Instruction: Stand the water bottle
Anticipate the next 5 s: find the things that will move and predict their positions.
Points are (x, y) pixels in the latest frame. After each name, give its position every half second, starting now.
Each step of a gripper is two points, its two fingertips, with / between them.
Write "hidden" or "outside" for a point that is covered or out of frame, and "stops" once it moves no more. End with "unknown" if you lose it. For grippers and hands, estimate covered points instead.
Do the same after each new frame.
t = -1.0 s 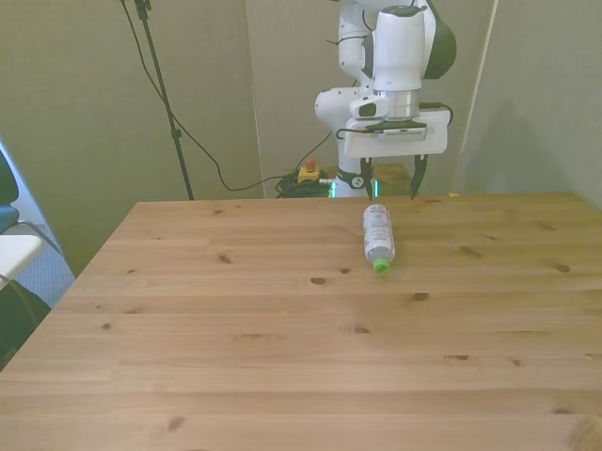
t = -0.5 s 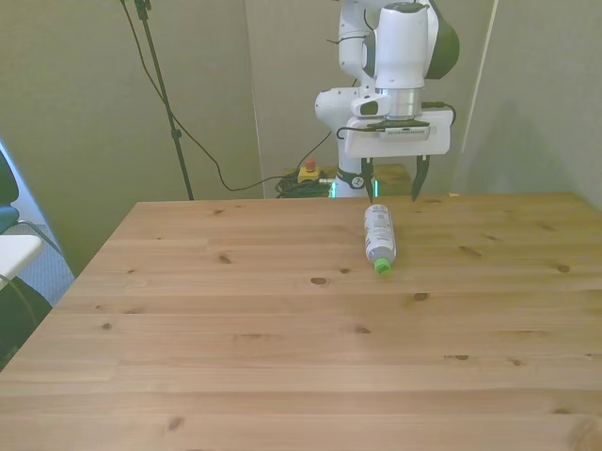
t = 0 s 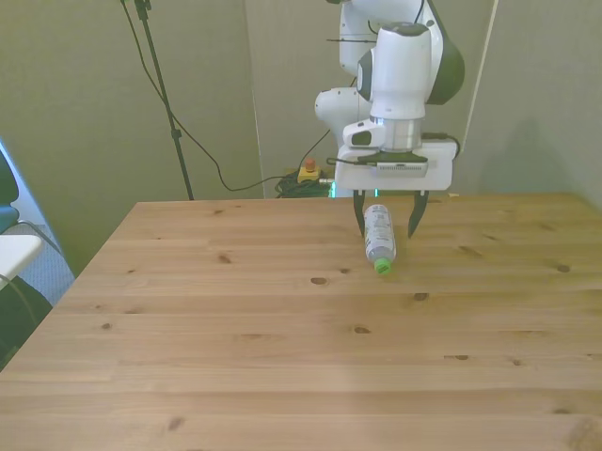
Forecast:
water bottle with green cap: (379, 237) (382, 237) (380, 237) (382, 237) (391, 238) (382, 221) (365, 242) (358, 277) (366, 316) (373, 355) (373, 367)
gripper: (365, 231)/(407, 231) (372, 259)/(414, 262) (368, 264)/(409, 268) (370, 268)/(400, 271) (381, 270)/(397, 273) (364, 245)/(377, 249) (347, 214)/(359, 219) (325, 241)/(337, 250) (315, 262)/(323, 273) (353, 293)/(363, 307) (356, 318)/(365, 332)

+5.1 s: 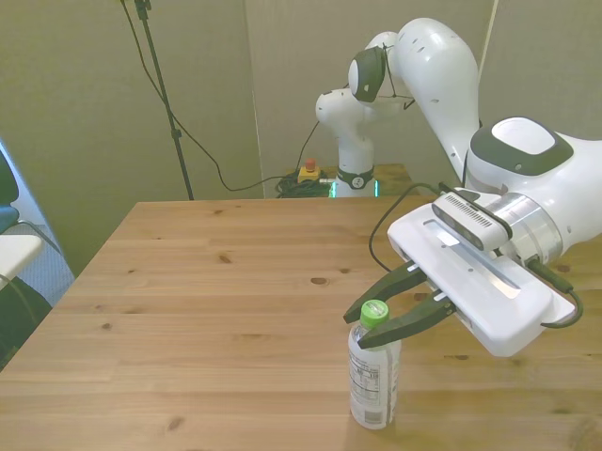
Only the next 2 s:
gripper: (357, 317)/(366, 332) (350, 309)/(365, 335) (341, 259)/(373, 301) (397, 199)/(451, 232) (412, 187)/(461, 203)

